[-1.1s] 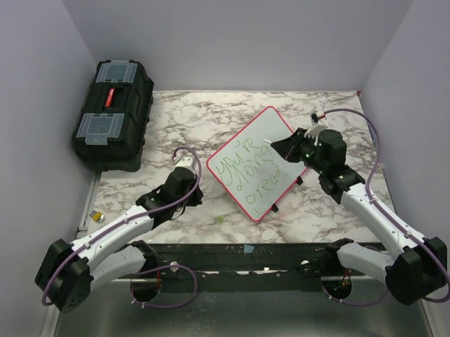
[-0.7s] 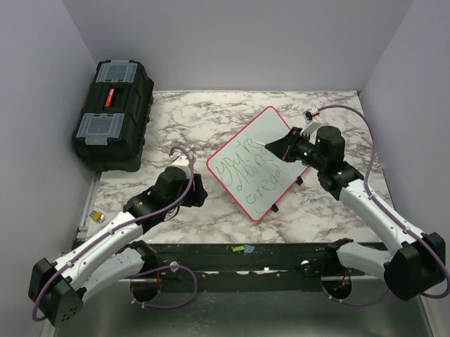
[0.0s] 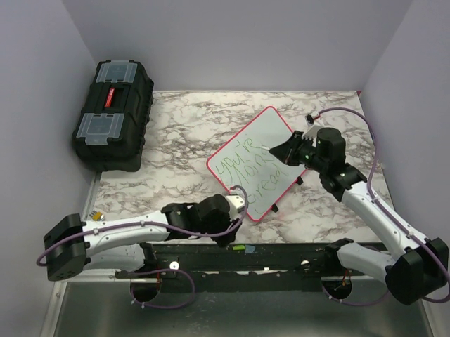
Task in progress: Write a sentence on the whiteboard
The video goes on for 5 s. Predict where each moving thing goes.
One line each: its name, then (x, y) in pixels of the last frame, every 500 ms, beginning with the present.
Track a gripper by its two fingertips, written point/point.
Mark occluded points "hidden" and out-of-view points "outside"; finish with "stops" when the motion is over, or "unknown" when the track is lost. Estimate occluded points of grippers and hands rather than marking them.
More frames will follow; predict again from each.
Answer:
white marker pen: (274, 151) (275, 151) (275, 151) (275, 151) (275, 151) (275, 151) (275, 151) (277, 151) (285, 157) (309, 183) (296, 196)
robot's left gripper: (225, 227)/(234, 239) (238, 240)/(242, 248) (240, 243)/(243, 249) (242, 247)/(244, 251) (242, 244)/(245, 251) (241, 244)/(244, 251) (243, 241)/(243, 242) (240, 234)/(240, 235) (217, 198)/(219, 200) (195, 179)/(200, 180) (184, 174)/(193, 175)
robot's right gripper: (271, 150)/(272, 150) (273, 150)/(274, 150) (273, 150)/(275, 150) (274, 150)/(275, 151) (274, 150)/(275, 151) (274, 150)/(275, 150) (274, 151)/(275, 151) (274, 151)/(275, 151) (291, 147)/(292, 147) (307, 178)/(308, 179) (291, 198)/(293, 199)

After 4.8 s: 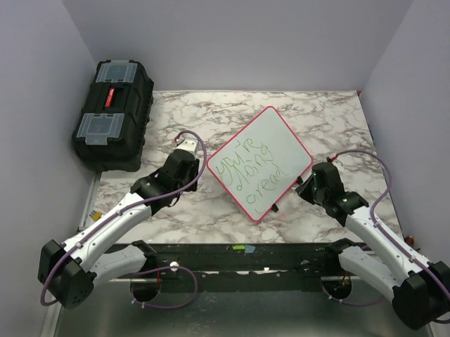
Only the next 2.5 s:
white marker pen: (302, 191) (289, 203) (286, 213) stops
robot's left gripper: (188, 176)/(196, 178) (183, 174)/(192, 175) (183, 173)/(192, 174) (182, 173)/(192, 174) (170, 161)/(195, 165) (149, 168)/(178, 173)
robot's right gripper: (298, 189)/(300, 190) (285, 201)/(286, 202) (279, 201)/(287, 209) (285, 182)/(300, 194) (278, 153)/(295, 159) (277, 152)/(295, 156)

